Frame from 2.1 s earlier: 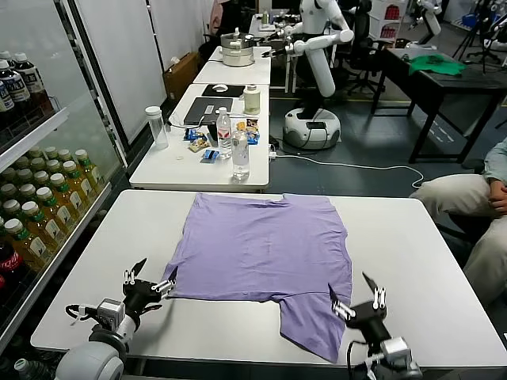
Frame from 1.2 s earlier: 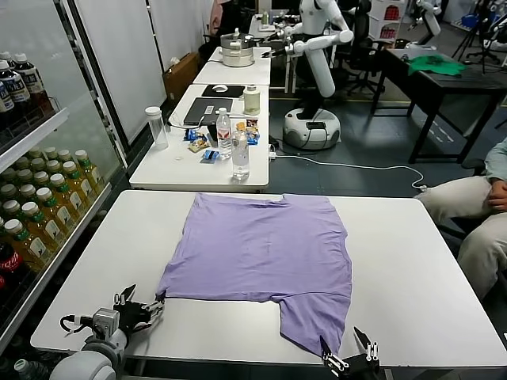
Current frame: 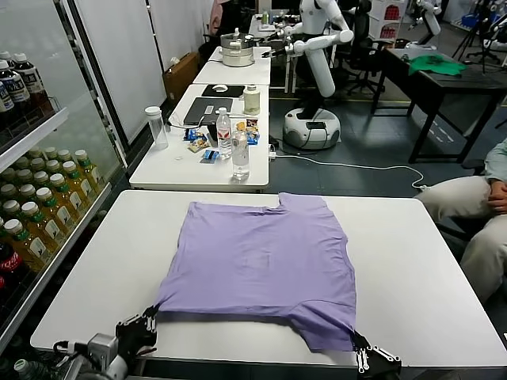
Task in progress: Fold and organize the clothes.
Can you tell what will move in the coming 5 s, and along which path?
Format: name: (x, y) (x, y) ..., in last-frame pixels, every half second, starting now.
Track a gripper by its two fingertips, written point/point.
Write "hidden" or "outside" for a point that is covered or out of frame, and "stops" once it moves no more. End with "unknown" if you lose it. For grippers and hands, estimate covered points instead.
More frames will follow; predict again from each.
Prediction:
purple T-shirt: (266, 264) (261, 264) (260, 256) (260, 252) (260, 252) (260, 252) (260, 252) (258, 252) (257, 263) (257, 279) (257, 284)
robot's left gripper: (153, 310)/(155, 311) (148, 302)/(150, 302) (159, 268)/(160, 268) (164, 253)/(167, 254) (146, 250)/(165, 253) (144, 277)/(174, 280) (150, 281)/(171, 283) (162, 282)/(165, 283) (156, 290)/(158, 291) (143, 312)/(152, 314) (133, 270)/(162, 277)
robot's right gripper: (352, 333)/(349, 333) (346, 302)/(344, 303) (344, 275)/(341, 276) (341, 265)/(336, 266) (356, 253)/(333, 259) (369, 286)/(337, 293) (357, 299)/(338, 302) (344, 299)/(342, 299) (360, 306)/(358, 306) (362, 312)/(350, 315) (368, 253)/(337, 257)

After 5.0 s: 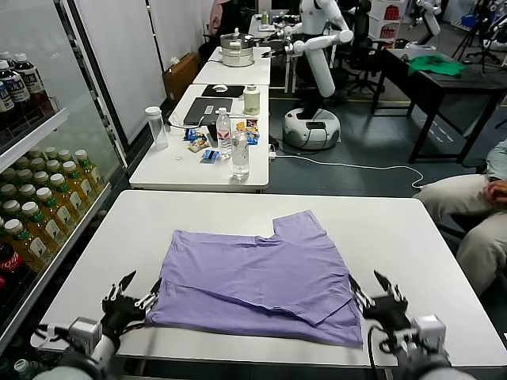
purple T-shirt: (257, 284) (257, 284) (257, 284) (257, 284) (255, 284) (253, 282) (250, 281) (250, 287) (250, 290) stops
robot's left gripper: (133, 270)/(162, 277) (145, 237)/(174, 245) (152, 229)/(178, 236) (153, 230)/(177, 235) (158, 233)/(175, 237) (167, 236)/(170, 236) (162, 236)/(163, 236) (160, 249)/(162, 250) (159, 258)/(161, 259) (152, 266)/(159, 268) (146, 267)/(171, 271)
robot's right gripper: (368, 253)/(337, 257) (342, 209)/(314, 211) (331, 205)/(306, 205) (325, 214)/(301, 214) (316, 215)/(303, 215) (310, 208)/(308, 208) (321, 219)/(319, 219) (327, 239)/(324, 240) (331, 252)/(328, 252) (342, 262)/(329, 264) (353, 266)/(323, 273)

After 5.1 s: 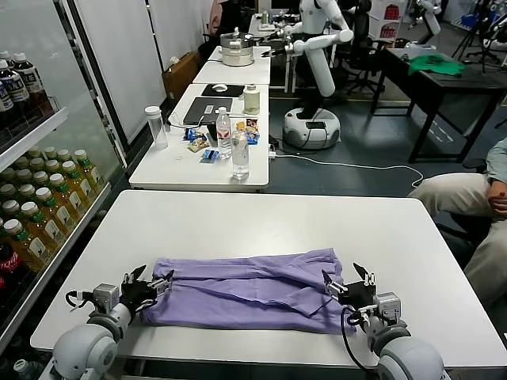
purple T-shirt: (250, 292) (250, 292) (224, 289) (199, 285) (185, 283) (214, 283) (219, 285) (220, 286) (220, 286) (220, 286) (189, 283)
robot's left gripper: (144, 269)/(172, 273) (148, 279)/(175, 278) (159, 282)/(169, 281) (122, 260)/(125, 260) (115, 246)/(117, 246) (200, 249)/(202, 249) (236, 253)/(242, 253) (189, 250)/(212, 249) (155, 275)/(185, 274) (173, 281)/(187, 280) (160, 274)/(162, 274)
robot's right gripper: (354, 268)/(323, 275) (353, 271)/(322, 279) (351, 272)/(320, 280) (349, 264)/(318, 273) (354, 256)/(322, 264) (361, 257)/(329, 265) (362, 259)/(330, 266) (359, 258)/(327, 265) stops

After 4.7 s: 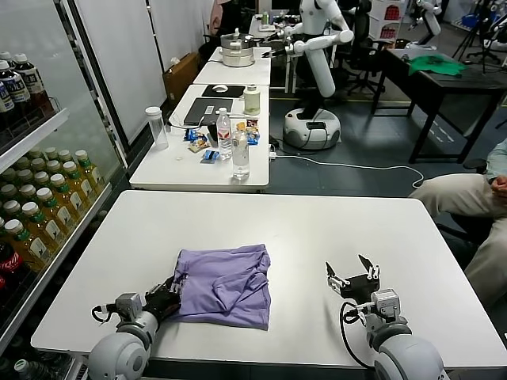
purple T-shirt: (220, 286) (168, 282) (124, 269) (192, 280) (227, 291) (227, 290) (230, 289) (233, 287) (253, 285) (273, 283) (284, 282)
robot's left gripper: (176, 282)/(183, 282) (123, 261)/(125, 261) (104, 234)/(106, 234) (228, 261)/(231, 261) (194, 227)/(218, 231) (132, 225)/(169, 230) (124, 230)/(161, 234) (121, 236)/(158, 239) (130, 237)/(167, 241) (138, 236)/(174, 242) (148, 227)/(183, 236)
robot's right gripper: (359, 258)/(326, 265) (357, 257)/(325, 264) (355, 257)/(323, 265) (359, 260)/(327, 268) (355, 258)/(323, 265) (300, 280)/(270, 287) (284, 289)/(266, 291) (281, 278)/(279, 278) (327, 259)/(324, 260) (358, 252)/(337, 256) (389, 231)/(354, 237)

